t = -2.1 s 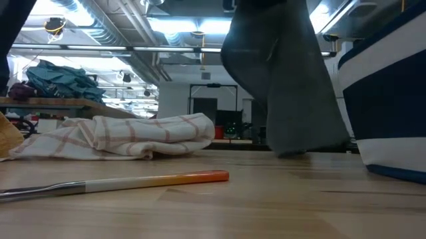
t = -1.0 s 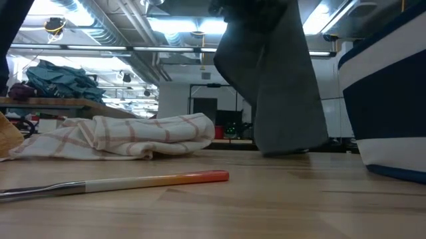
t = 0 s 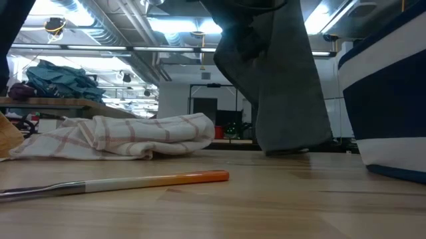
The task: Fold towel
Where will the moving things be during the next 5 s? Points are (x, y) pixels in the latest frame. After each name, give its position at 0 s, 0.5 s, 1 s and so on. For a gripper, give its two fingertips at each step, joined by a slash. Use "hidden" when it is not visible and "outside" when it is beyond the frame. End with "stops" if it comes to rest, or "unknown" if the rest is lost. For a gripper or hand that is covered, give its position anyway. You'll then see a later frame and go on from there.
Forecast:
dark gray towel: (276, 72) (277, 71) (278, 69) (279, 66) (283, 57) (284, 56) (268, 58) (235, 58) (254, 62) (264, 63) (274, 64)
robot's left gripper: (250, 45)/(256, 54) (255, 51)/(264, 55) (254, 56)/(256, 57) (260, 25)/(260, 25) outside outside outside outside outside outside outside

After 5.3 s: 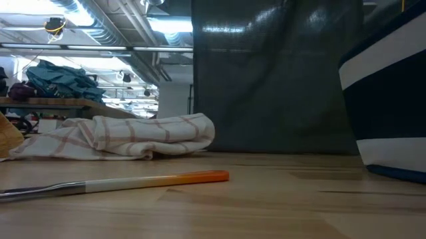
dark gray towel: (280, 65) (286, 65) (295, 64) (299, 65) (300, 70) (295, 83) (294, 96) (295, 104) (294, 112) (290, 112) (289, 109)
robot's left gripper: outside outside outside outside outside (207, 11)/(207, 11) (208, 38)/(208, 38) (210, 48)/(210, 48) (204, 55)/(204, 55) (191, 54)/(191, 54) (188, 52)/(188, 52)
robot's right gripper: outside outside outside outside outside (374, 1)/(374, 1) (357, 35)/(357, 35) (359, 47)/(359, 47) (390, 51)/(390, 51) (388, 38)/(388, 38) (395, 31)/(395, 31)

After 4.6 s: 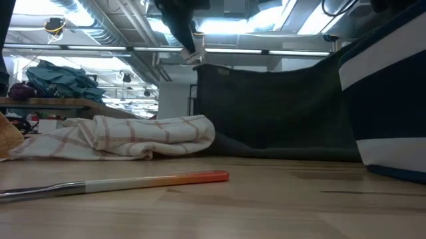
dark gray towel: (290, 112) (289, 108) (294, 105) (294, 108) (294, 112) (291, 118) (289, 123) (285, 138) (283, 147) stops
robot's left gripper: (191, 52)/(191, 52) (191, 54)/(191, 54) (210, 54)/(210, 54) (204, 58)/(204, 58) (198, 62)/(198, 62) (183, 86)/(183, 86) (178, 89)/(178, 89) (179, 89)/(178, 88) (207, 81)/(205, 79) (221, 119)/(222, 119) (222, 127)/(222, 127)
robot's right gripper: (389, 35)/(389, 35) (397, 38)/(397, 38) (396, 48)/(396, 48) (395, 55)/(395, 55) (396, 61)/(396, 61) (410, 79)/(410, 79) outside outside (409, 84)/(414, 92) (378, 89)/(384, 94) (360, 106)/(368, 110)

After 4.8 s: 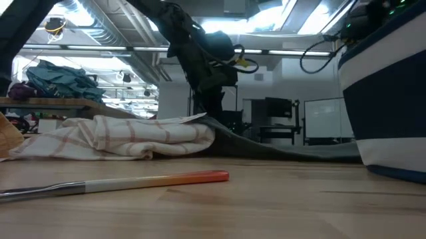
dark gray towel: (283, 147) (283, 147) (280, 147) (278, 147) (277, 147) (275, 148) (271, 148) stops
white plaid towel: (120, 139) (120, 139) (115, 138) (110, 138) (109, 138) (99, 137) (82, 136) (71, 136) stops
robot's left gripper: (222, 128)/(222, 128) (225, 133)/(225, 133) (213, 152)/(213, 152) (197, 146)/(198, 146) (199, 123)/(199, 123) (181, 123)/(181, 123) (139, 143)/(139, 143) (94, 146)/(94, 146) (138, 118)/(138, 118) (180, 95)/(180, 95) (176, 119)/(176, 119)
robot's right gripper: (365, 99)/(373, 103) (347, 114)/(355, 118) (345, 117)/(354, 122) (345, 117)/(353, 122) (343, 117)/(351, 122) (339, 117)/(347, 122) (338, 117)/(346, 122) (339, 117)/(347, 122) (338, 117)/(346, 122) (334, 117)/(343, 122) (334, 117)/(343, 122)

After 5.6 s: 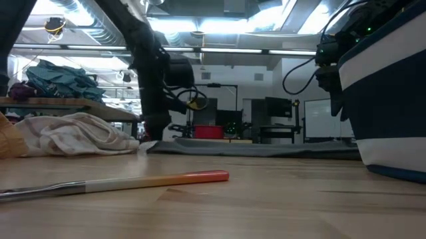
dark gray towel: (266, 148) (262, 150) (253, 148) (253, 152) (254, 153) (254, 153) (254, 153) (254, 153) (258, 158) (260, 160) (262, 161)
robot's left gripper: (156, 153)/(156, 153) (147, 155)/(147, 155) (197, 133)/(197, 133) (238, 100)/(237, 100) (253, 83)/(253, 83) (247, 91)/(247, 91) (226, 120)/(226, 120) (190, 148)/(190, 148) (162, 157)/(161, 157) (163, 137)/(163, 137) (228, 92)/(228, 92)
robot's right gripper: (333, 117)/(342, 121) (326, 115)/(335, 120) (326, 115)/(334, 120) (326, 115)/(334, 120) (322, 114)/(330, 119) stops

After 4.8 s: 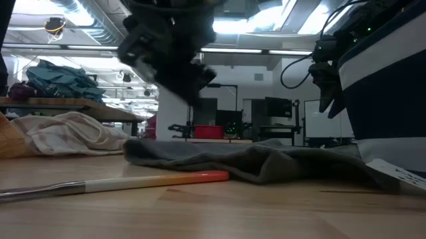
dark gray towel: (262, 161) (262, 161) (262, 161) (257, 161) (232, 158) (212, 158) (209, 158) (206, 158) stops
robot's left gripper: (197, 107)/(197, 107) (260, 78)/(260, 78) (260, 115)/(260, 115) (245, 153)/(245, 153) (222, 162)/(222, 162) (194, 155)/(194, 155) (205, 97)/(205, 97) (172, 73)/(172, 73) (163, 61)/(158, 55) (148, 60)/(122, 53) (132, 108)/(99, 108)
robot's right gripper: (320, 113)/(329, 118) (320, 113)/(329, 118) (320, 113)/(329, 118) (320, 112)/(328, 118) (321, 114)/(329, 119) (319, 112)/(328, 118) (305, 89)/(309, 100) (282, 52)/(279, 67) (267, 1)/(259, 26) (278, 48)/(253, 75) (268, 123)/(241, 127)

